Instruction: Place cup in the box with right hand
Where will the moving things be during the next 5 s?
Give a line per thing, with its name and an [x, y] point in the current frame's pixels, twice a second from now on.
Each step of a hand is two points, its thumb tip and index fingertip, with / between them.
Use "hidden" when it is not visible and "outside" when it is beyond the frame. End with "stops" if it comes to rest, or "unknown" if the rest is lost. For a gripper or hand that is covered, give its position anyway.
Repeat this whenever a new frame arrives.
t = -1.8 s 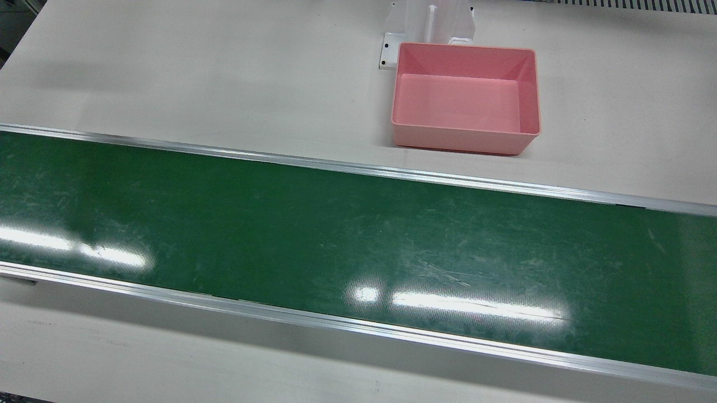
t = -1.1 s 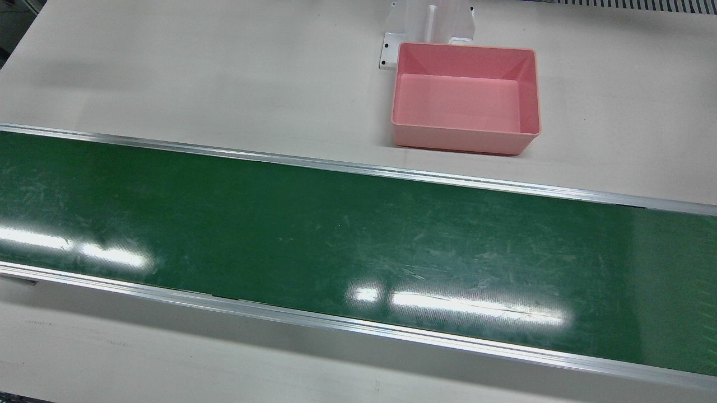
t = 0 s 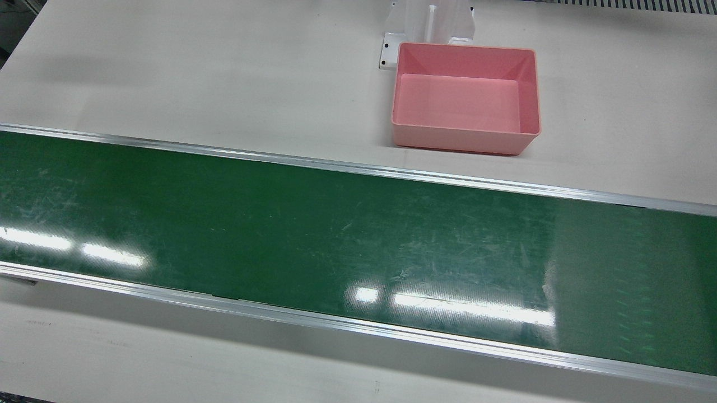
blue plastic cup: hidden hidden hidden [712, 281] [693, 277] [673, 272] [635, 267] [597, 261] [558, 256] [520, 251] [480, 245]
five-fingered robot hand: outside outside outside [185, 101]/[164, 186] [209, 129]/[188, 205] [233, 157]/[212, 224] [232, 157]/[208, 234] [206, 161]/[180, 240] [159, 158]/[126, 243] [117, 147]/[71, 247] [140, 150]/[98, 250]

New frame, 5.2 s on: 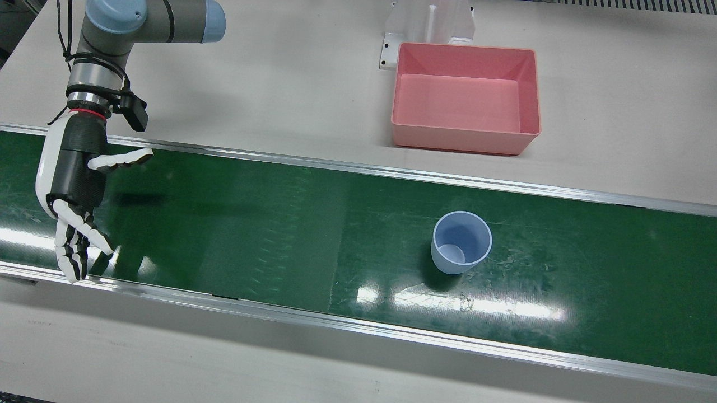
blue plastic cup: [460, 242] [422, 237] [384, 232] [345, 227] [310, 222] [274, 217] [243, 213] [211, 209] [179, 205] [152, 202] [127, 196]
five-fingered robot hand: [151, 152]/[112, 252] [156, 153]/[118, 251] [161, 154]/[124, 250] [166, 154]/[130, 249] [171, 156]/[134, 250] [177, 158]/[139, 252] [180, 158]/[143, 251] [183, 159]/[147, 250] [186, 159]/[151, 249] [173, 158]/[137, 241] [159, 155]/[122, 232]

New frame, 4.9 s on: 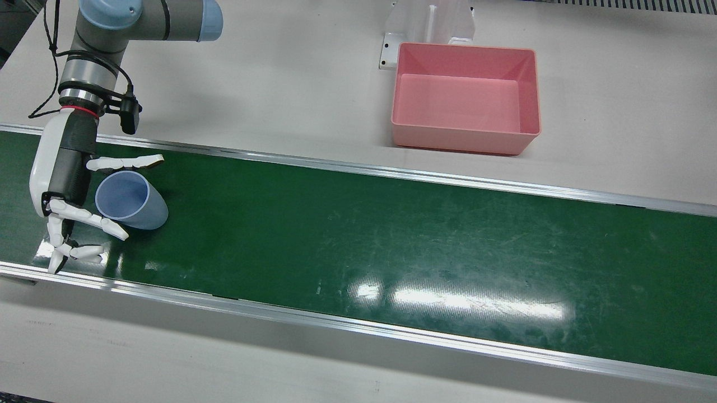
blue plastic cup: [131, 200] [115, 181] [160, 135] [266, 62] [360, 44] [413, 49] [425, 75] [438, 102] [452, 90] [466, 78] [466, 78]
five-fingered robot hand: [162, 158]/[127, 236] [148, 146]/[109, 218] [191, 98]/[160, 168] [291, 15]/[281, 84] [374, 6]/[380, 63] [421, 10]/[434, 59] [432, 24]/[444, 73] [444, 39]/[454, 86] [372, 20]/[393, 69] [300, 0]/[333, 53] [198, 33]/[213, 105]

